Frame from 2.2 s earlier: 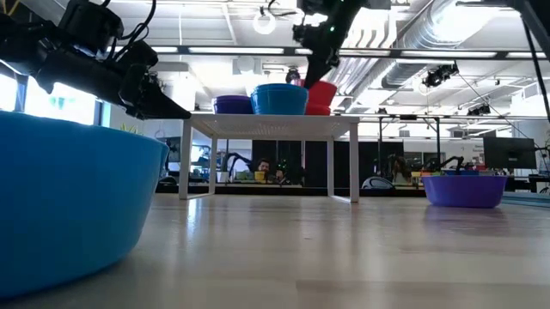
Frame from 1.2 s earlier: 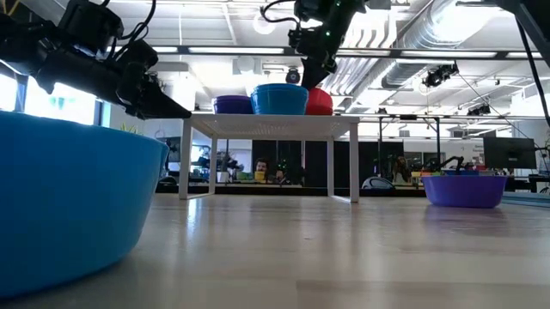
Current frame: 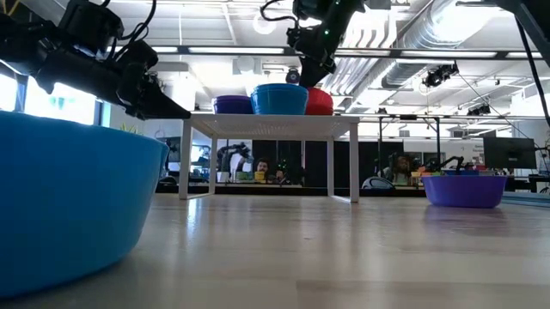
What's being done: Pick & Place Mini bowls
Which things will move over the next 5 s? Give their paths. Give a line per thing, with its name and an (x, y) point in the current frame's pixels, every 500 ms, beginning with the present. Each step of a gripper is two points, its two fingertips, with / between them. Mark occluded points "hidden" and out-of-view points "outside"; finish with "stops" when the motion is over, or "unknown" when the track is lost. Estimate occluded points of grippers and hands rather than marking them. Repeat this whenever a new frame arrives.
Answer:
blue plastic bowl: (52, 197) (52, 197) (52, 197) (52, 197) (52, 197) (52, 197) (52, 197) (53, 197) (74, 194) (173, 175) (241, 169)
robot's left gripper: (191, 114)/(191, 114) (191, 114)/(191, 114) (191, 116)/(191, 116) (184, 127)/(183, 127) (171, 98)/(170, 98) (123, 88)/(105, 78) (105, 125)/(61, 104) (118, 171)/(80, 160) (117, 175)/(115, 175) (208, 140)/(208, 140) (238, 147)/(239, 147)
robot's right gripper: (300, 93)/(302, 93) (300, 92)/(300, 93) (298, 78)/(298, 78) (302, 59)/(302, 59) (347, 46)/(347, 46) (356, 35)/(356, 35) (359, 30)/(359, 30) (359, 31)/(359, 31) (359, 32)/(359, 32) (360, 34)/(360, 34) (361, 36)/(360, 36)

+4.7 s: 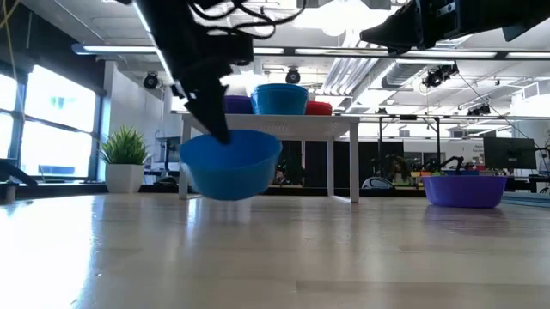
blue plastic bowl: (230, 164) (247, 173) (254, 180) (260, 187) (258, 188) (256, 188) (260, 132) (267, 108) (274, 94) (280, 81) (281, 84)
robot's left gripper: (226, 143)/(226, 143) (239, 154)/(239, 154) (228, 144)/(230, 145) (223, 146)/(221, 147) (240, 155)/(235, 158) (246, 183)/(242, 189) (251, 145)/(251, 145) (282, 17)/(282, 17) (292, 60)/(292, 60) (286, 73)/(287, 73) (286, 80)/(286, 80)

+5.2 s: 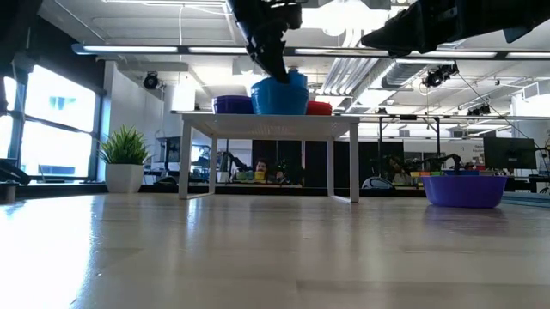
purple plastic bowl: (464, 191) (464, 191) (464, 191) (464, 191) (464, 191) (464, 191) (464, 191) (460, 183) (454, 175) (449, 166) (365, 134)
robot's left gripper: (285, 87)/(285, 87) (284, 87)/(285, 87) (280, 81)/(282, 81) (280, 76)/(282, 75) (259, 70)/(259, 69) (238, 86)/(238, 86) (223, 80)/(223, 80) (221, 87)/(221, 86) (221, 89)/(221, 89) (219, 95)/(219, 95) (220, 94)/(220, 94)
robot's right gripper: (362, 41)/(362, 41) (362, 41)/(362, 41) (362, 41)/(362, 41) (362, 41)/(362, 41) (364, 49)/(364, 49) (374, 90)/(375, 91) (448, 149)/(456, 148) (448, 172)/(457, 174) (458, 190)/(461, 191) (451, 171)/(451, 171) (368, 144)/(368, 144)

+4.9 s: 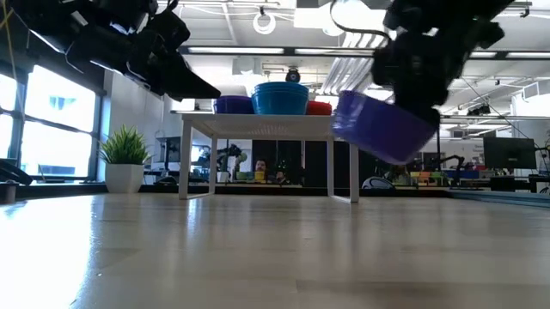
purple plastic bowl: (382, 127) (293, 163) (260, 167) (250, 179) (243, 188) (243, 188) (243, 188) (242, 188) (234, 184) (220, 161) (230, 90)
robot's left gripper: (220, 94)/(220, 94) (219, 96)/(219, 96) (219, 97)/(219, 97) (219, 97)/(219, 97) (219, 97)/(219, 97) (214, 99)/(213, 99) (209, 120)/(212, 115) (209, 173)/(218, 166) (211, 187)/(214, 185) (208, 180)/(208, 180) (235, 99)/(235, 99)
robot's right gripper: (386, 141)/(386, 141) (307, 159)/(307, 159) (278, 162)/(278, 162) (276, 163)/(277, 163) (275, 170)/(275, 171) (292, 153)/(292, 153) (354, 107)/(354, 107) (364, 91)/(364, 91) stops

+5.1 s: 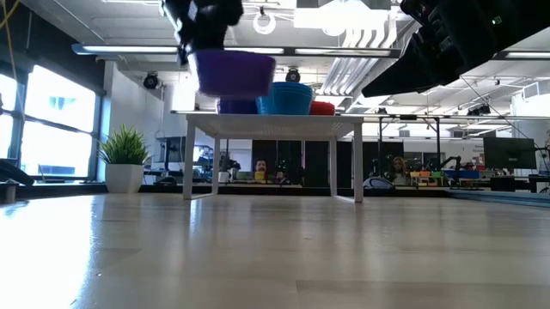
purple plastic bowl: (233, 74) (245, 43) (248, 78) (246, 93) (245, 96) (245, 99) (244, 102) stops
robot's left gripper: (231, 84)/(231, 84) (231, 52)/(231, 52) (232, 87)/(232, 87) (231, 94)/(231, 94) (225, 97)/(232, 95) (222, 98)/(226, 97) (224, 98)/(225, 98) (236, 102)/(236, 102) (237, 112)/(237, 111) (240, 88)/(240, 88) (245, 72)/(245, 72)
robot's right gripper: (364, 93)/(364, 93) (364, 93)/(364, 93) (364, 94)/(364, 94) (365, 94)/(365, 94) (365, 94)/(365, 94) (365, 94)/(365, 94) (365, 94)/(365, 94) (365, 94)/(365, 94) (365, 94)/(365, 94) (341, 84)/(341, 84) (333, 97)/(333, 97)

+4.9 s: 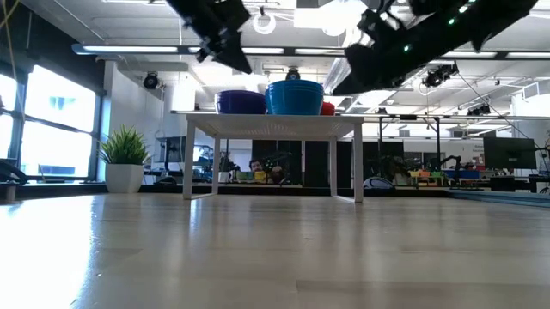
red plastic bowl: hidden hidden hidden hidden hidden hidden hidden hidden hidden (70, 147) (287, 136)
robot's left gripper: (251, 73)/(251, 73) (232, 59)/(232, 59) (227, 60)/(227, 60) (197, 65)/(197, 65) (105, 89)/(103, 88) outside outside outside outside (124, 141)/(124, 141) (270, 152)/(270, 152)
robot's right gripper: (333, 92)/(333, 92) (324, 109)/(324, 109) (312, 101)/(312, 101) (309, 90)/(309, 90) (324, 82)/(324, 82) (336, 70)/(336, 70) (336, 69)/(336, 69) (336, 70)/(336, 70) (336, 70)/(336, 70) (336, 70)/(336, 70) (339, 76)/(339, 76)

